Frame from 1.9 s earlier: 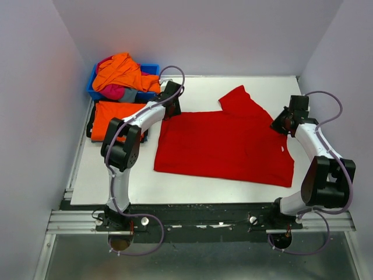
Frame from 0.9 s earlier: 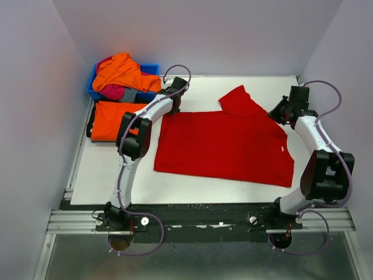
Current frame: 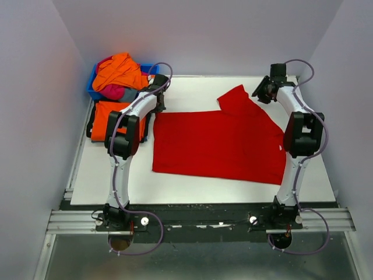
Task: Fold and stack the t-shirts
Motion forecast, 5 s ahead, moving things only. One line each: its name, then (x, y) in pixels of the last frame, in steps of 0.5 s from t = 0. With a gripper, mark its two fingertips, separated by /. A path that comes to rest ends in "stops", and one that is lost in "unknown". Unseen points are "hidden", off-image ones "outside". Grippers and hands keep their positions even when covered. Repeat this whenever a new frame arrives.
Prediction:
red t-shirt: (224, 142) (224, 142) (224, 142) (224, 142) (224, 143) (223, 144) (223, 147) (222, 150) (222, 153) stops
robot's left gripper: (155, 112)/(155, 112) (157, 112)/(157, 112) (157, 112)/(157, 112) (157, 112)/(157, 112) (156, 113)/(156, 113) (156, 111)/(156, 111) (155, 112)/(155, 112) (155, 119)/(155, 119) (158, 126)/(158, 126) (155, 132)/(155, 132) (148, 133)/(155, 135)
robot's right gripper: (252, 96)/(257, 100) (245, 83)/(252, 89) (240, 92)/(243, 96) (242, 94)/(242, 94) (251, 89)/(251, 89) (254, 98)/(254, 98) (262, 102)/(262, 102) (262, 117)/(262, 117) (262, 135)/(262, 135) (264, 150)/(264, 150) (263, 152)/(268, 156)

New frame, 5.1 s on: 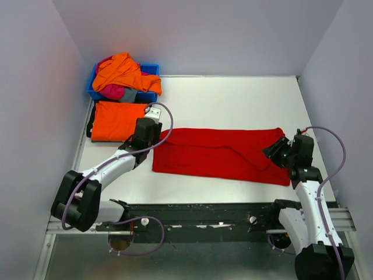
robot's left gripper: (144, 131)/(155, 134) (153, 120)/(161, 119) (186, 129)/(192, 128) (199, 131)/(205, 131) (210, 133)/(216, 133) (223, 140)/(229, 141) (226, 164)/(231, 166) (239, 165)/(245, 170) (244, 165)/(249, 173) (246, 162)/(251, 169) (249, 169)/(249, 169)
robot's right gripper: (263, 150)/(269, 155) (258, 145)/(264, 149) (254, 139)/(260, 144) (254, 140)/(254, 140) (242, 158)/(244, 159) (252, 144)/(260, 148) (253, 155)/(259, 158) (258, 158)/(263, 162) (264, 157)/(269, 162) (268, 157)/(273, 162) (270, 159)/(275, 165)

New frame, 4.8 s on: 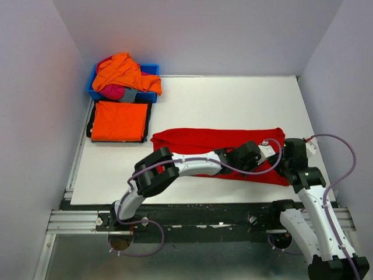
robot's left gripper: (249, 167)/(251, 170) (243, 174)/(243, 174) (242, 180)/(242, 180) (235, 170)/(243, 183) (229, 164)/(235, 166) (228, 171)/(234, 171) (231, 171)/(235, 171) (234, 170)/(234, 170) (232, 166)/(232, 166) (226, 166)/(226, 166) (218, 167)/(223, 167)
robot's right gripper: (270, 159)/(275, 164) (269, 160)/(274, 166) (262, 157)/(266, 162) (261, 161)/(262, 162) (258, 167)/(258, 167) (255, 172)/(255, 172) (254, 172)/(254, 172) (253, 172)/(253, 172) (253, 174)/(253, 174) (256, 173)/(256, 173) (257, 173)/(257, 173)

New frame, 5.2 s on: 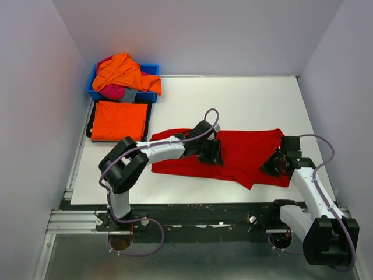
red t-shirt: (222, 156) (222, 156) (222, 156) (223, 155) (225, 154) (225, 162) (220, 169) (204, 166) (183, 163) stops
robot's left gripper: (215, 165)/(223, 165) (178, 133)/(196, 133) (170, 129)/(170, 129) (171, 138)/(171, 138) (179, 151)/(179, 151) (180, 168)/(180, 168) (173, 177)/(173, 177) (171, 146)/(171, 146) (168, 149)/(168, 149) (169, 140)/(169, 140) (169, 145)/(169, 145)
robot's right gripper: (260, 168)/(260, 168) (270, 157)/(270, 157) (270, 145)/(270, 145) (266, 142)/(266, 142) (259, 130)/(259, 130) (244, 130)/(244, 130) (258, 145)/(258, 145) (238, 146)/(238, 146) (195, 134)/(195, 134) (205, 133)/(205, 133) (209, 154)/(209, 154)

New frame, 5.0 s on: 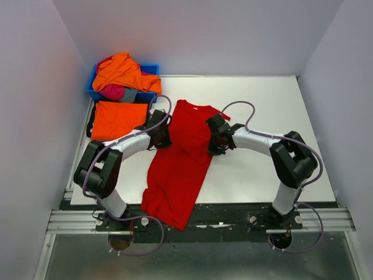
red t-shirt: (183, 163) (188, 152) (196, 145) (202, 139) stops
robot's left gripper: (169, 145)/(169, 145) (179, 137)/(179, 137) (191, 128)/(191, 128) (178, 129)/(180, 128) (173, 104)/(180, 101) (177, 99)/(177, 99) (177, 98)/(179, 97) stops
robot's right gripper: (209, 154)/(209, 154) (217, 140)/(217, 140) (226, 125)/(226, 125) (228, 128)/(232, 130) (223, 158)/(229, 160) (225, 171)/(225, 171) (226, 174)/(231, 176) (219, 181)/(224, 182) (226, 187)/(226, 187) (226, 184)/(231, 185) (215, 185)/(222, 184)

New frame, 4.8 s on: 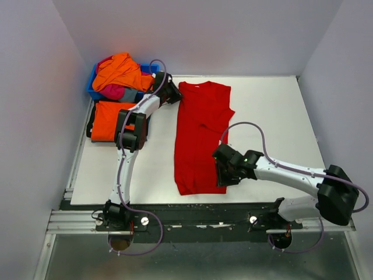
robot's left gripper: (179, 99)/(182, 96) (182, 98)/(182, 98) (182, 98)/(182, 98) (182, 97)/(182, 97) (182, 97)/(182, 97) (182, 97)/(182, 97) (182, 98)/(182, 97) (173, 112)/(180, 108) (166, 130)/(174, 127) (163, 143)/(170, 139) (163, 174)/(171, 171)
robot's right gripper: (218, 185)/(224, 184) (217, 188)/(221, 187) (222, 187)/(222, 187) (217, 190)/(222, 189) (214, 188)/(222, 186) (218, 189)/(218, 189) (220, 188)/(220, 188) (217, 188)/(219, 187) (210, 185)/(218, 183) (185, 183)/(198, 181) (193, 171)/(193, 171)

